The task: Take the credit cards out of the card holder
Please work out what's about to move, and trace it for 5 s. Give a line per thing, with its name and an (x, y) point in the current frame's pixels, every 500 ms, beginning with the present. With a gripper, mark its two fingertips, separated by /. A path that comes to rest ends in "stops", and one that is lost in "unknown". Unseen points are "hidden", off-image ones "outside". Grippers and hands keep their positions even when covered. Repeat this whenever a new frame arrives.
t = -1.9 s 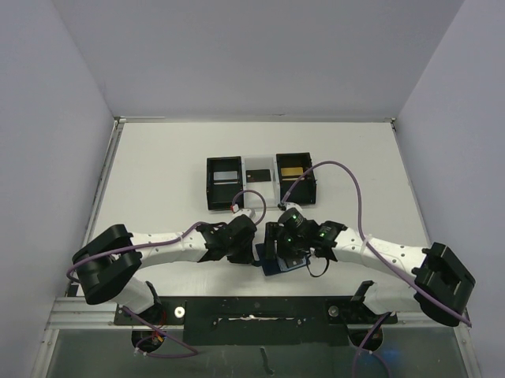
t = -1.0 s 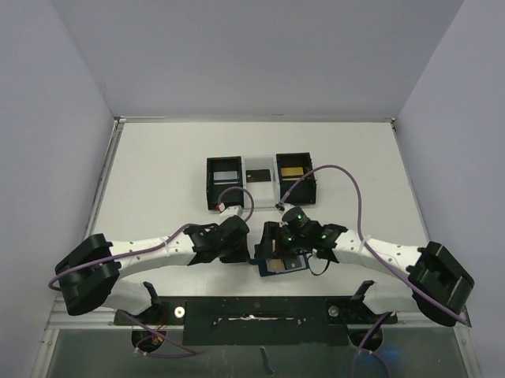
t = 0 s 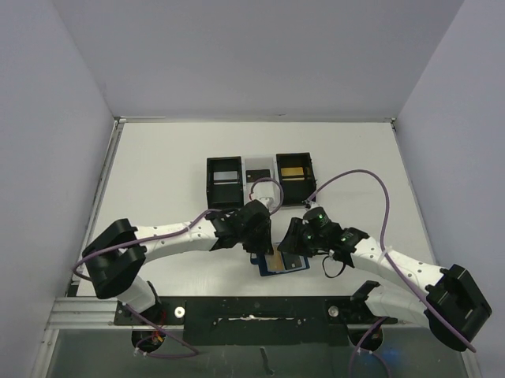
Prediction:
gold credit card: (274, 258) (273, 258) (273, 258) (274, 258) (278, 258) (282, 258) (286, 257) stops
left gripper: (266, 254)/(272, 251) (258, 264)/(263, 261) (258, 264)/(263, 261) (258, 264)/(263, 261) (259, 264)/(264, 261) (260, 264)/(264, 261) (258, 262)/(264, 259) (267, 259)/(274, 256) stops
right gripper: (278, 248)/(284, 252) (277, 253)/(283, 258) (275, 255)/(280, 259) (274, 256)/(279, 260) (279, 256)/(283, 259) (285, 255)/(286, 258) (289, 254)/(290, 258) (289, 254)/(290, 258) (287, 254)/(289, 257) stops

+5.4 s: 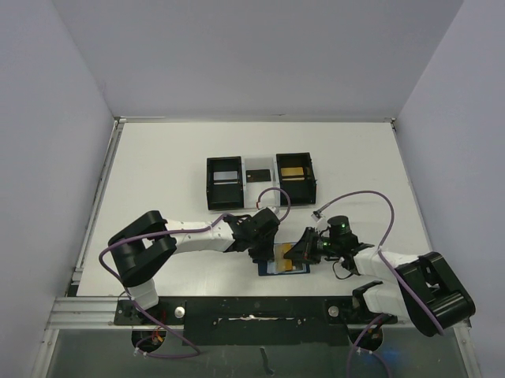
blue card holder: (283, 259) (283, 259) (283, 259) (282, 259) (281, 258) (277, 257) stops
gold credit card: (286, 257) (292, 255) (309, 241) (314, 232) (317, 220) (306, 194) (295, 170) (293, 170) hidden hidden hidden
left gripper: (266, 262)/(273, 259) (266, 262)/(273, 259) (272, 253)/(279, 251) (270, 257)/(277, 255) (265, 258)/(273, 256) (251, 242)/(258, 237) (238, 226)/(244, 220) (231, 225)/(237, 219) (227, 225)/(232, 219) stops
right gripper: (283, 255)/(286, 258) (292, 252)/(293, 255) (308, 240)/(310, 243) (314, 231)/(315, 235) (317, 220)/(318, 224) (307, 194)/(309, 198) (298, 170)/(300, 173) (293, 172)/(295, 175) (291, 175)/(294, 177) stops

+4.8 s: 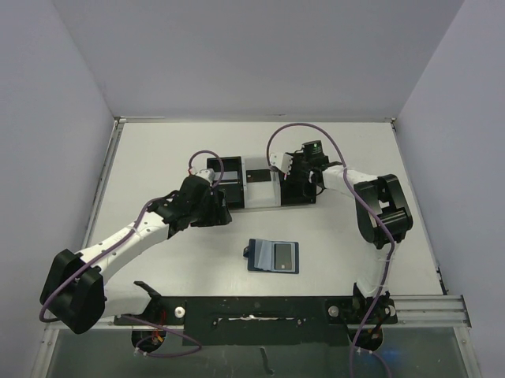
left gripper: (226, 224)/(231, 220) (228, 226)/(234, 220) (232, 215)/(238, 210) (233, 211)/(241, 205) (256, 222)/(263, 218) (275, 239)/(281, 237) (273, 250)/(279, 248) (271, 254)/(277, 253) stops
right gripper: (290, 176)/(296, 178) (289, 174)/(297, 177) (308, 172)/(312, 187) (316, 188)/(320, 210) (300, 222)/(314, 237) (290, 240)/(304, 250) (288, 251)/(298, 257) (288, 254)/(295, 260) stops

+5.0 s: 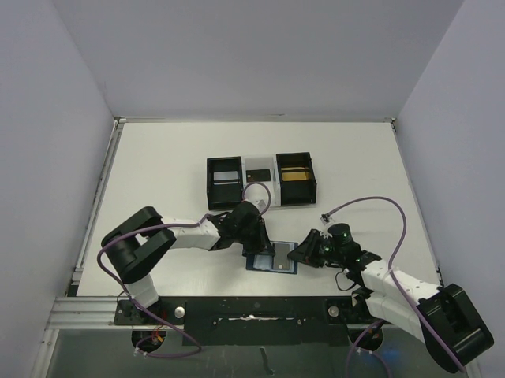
black credit card: (282, 257) (281, 257) (280, 256) (277, 255) (275, 256) (274, 256) (273, 257) (272, 257) stops
left gripper: (270, 255)/(275, 254) (269, 255)/(274, 254) (268, 255)/(273, 253) (265, 254)/(271, 253) (263, 255)/(268, 254) (262, 256)/(267, 254) (261, 256)/(267, 254) (261, 256)/(266, 254) (262, 257)/(266, 254) (261, 257)/(265, 255) (258, 258)/(262, 255)
right gripper: (287, 255)/(294, 261) (286, 253)/(294, 259) (284, 250)/(291, 256) (285, 253)/(292, 259) (285, 253)/(292, 258) (279, 251)/(287, 257) (275, 250)/(282, 255) stops

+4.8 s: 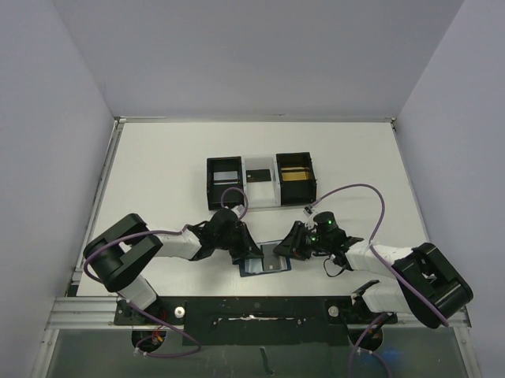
black credit card: (271, 258) (267, 258) (264, 258) (264, 258) (261, 256) (257, 255) (254, 251) (260, 230) (269, 223) (277, 222) (280, 224)
left gripper: (260, 258)/(264, 255) (257, 258)/(260, 255) (255, 258)/(257, 254) (254, 258)/(257, 254) (253, 256)/(255, 253) (251, 255)/(253, 252) (250, 251)/(252, 249) (257, 231)/(258, 228) (266, 225)/(266, 222) (274, 223)/(274, 221) (277, 225)/(277, 222)
right gripper: (273, 250)/(281, 256) (273, 250)/(280, 256) (272, 251)/(279, 256) (268, 253)/(276, 258) (267, 252)/(275, 257) (267, 251)/(275, 256) (269, 246)/(278, 253) (278, 225)/(293, 240) (287, 217)/(301, 234) (285, 218)/(293, 228) (282, 226)/(287, 231)

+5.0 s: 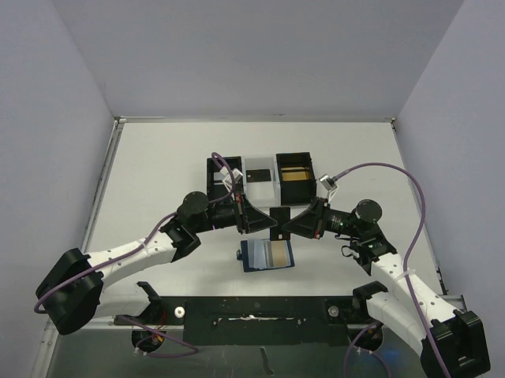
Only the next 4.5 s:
left gripper: (277, 224)/(277, 222) (280, 226)/(280, 224) (279, 227)/(279, 225) (265, 220)/(268, 216) (240, 215)/(241, 201) (212, 212)/(209, 185) (204, 213)/(200, 183) (202, 216)/(199, 185) stops
right gripper: (282, 226)/(287, 231) (281, 227)/(284, 231) (281, 228)/(283, 232) (285, 218)/(286, 221) (277, 201)/(279, 204) (266, 182)/(267, 185) (260, 177)/(261, 180) (255, 177)/(258, 179) (253, 177)/(256, 180) (251, 179)/(255, 181)

